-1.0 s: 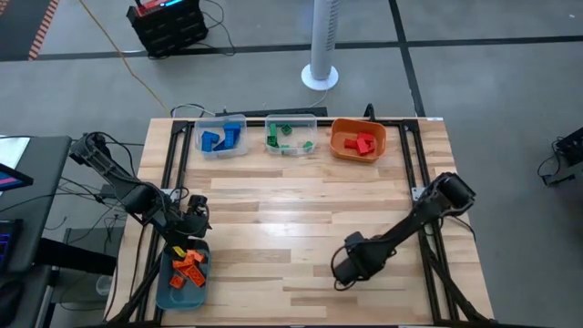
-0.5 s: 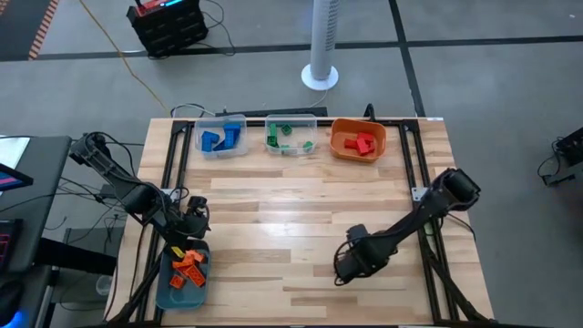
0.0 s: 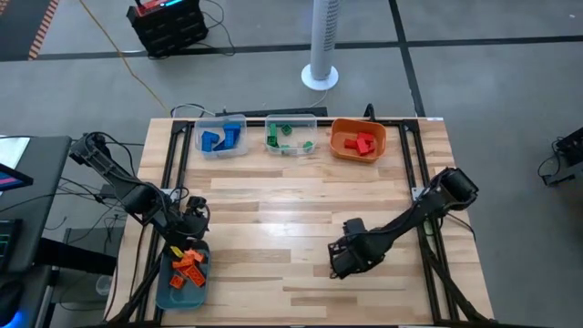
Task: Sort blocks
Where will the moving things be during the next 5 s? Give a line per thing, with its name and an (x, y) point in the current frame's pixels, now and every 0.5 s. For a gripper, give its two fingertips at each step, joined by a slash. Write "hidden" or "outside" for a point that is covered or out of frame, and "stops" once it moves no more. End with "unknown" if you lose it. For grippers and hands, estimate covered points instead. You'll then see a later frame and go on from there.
robot's left gripper: (208, 231)/(203, 244) (207, 232)/(202, 245) (207, 232)/(202, 245) (211, 227)/(206, 240) (211, 226)/(206, 239) (224, 218)/(220, 230) (225, 210)/(222, 223) (223, 198)/(221, 211) (218, 185)/(218, 198) (230, 175)/(231, 188) (221, 168)/(222, 176)
robot's right gripper: (347, 247)/(360, 244) (342, 244)/(355, 241) (348, 246)/(358, 243) (349, 243)/(356, 241) (344, 237)/(350, 234) (343, 194)/(349, 191) (342, 147)/(347, 144) (344, 142)/(353, 137) (344, 122)/(355, 115) (351, 132)/(359, 126) (369, 137)/(375, 131)

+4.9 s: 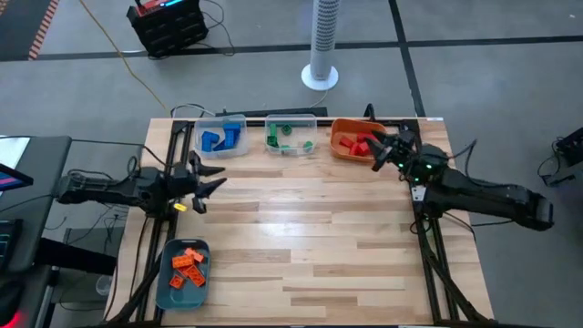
robot's left gripper: (227, 170)/(228, 179) (216, 166)/(217, 173) (214, 168)/(215, 174) (217, 176)/(218, 181) (220, 176)/(222, 182) (226, 187)/(227, 192) stops
robot's right gripper: (362, 137)/(369, 131) (387, 141)/(392, 134) (379, 150)/(384, 142) (372, 157)/(377, 149) (365, 166)/(372, 155) stops

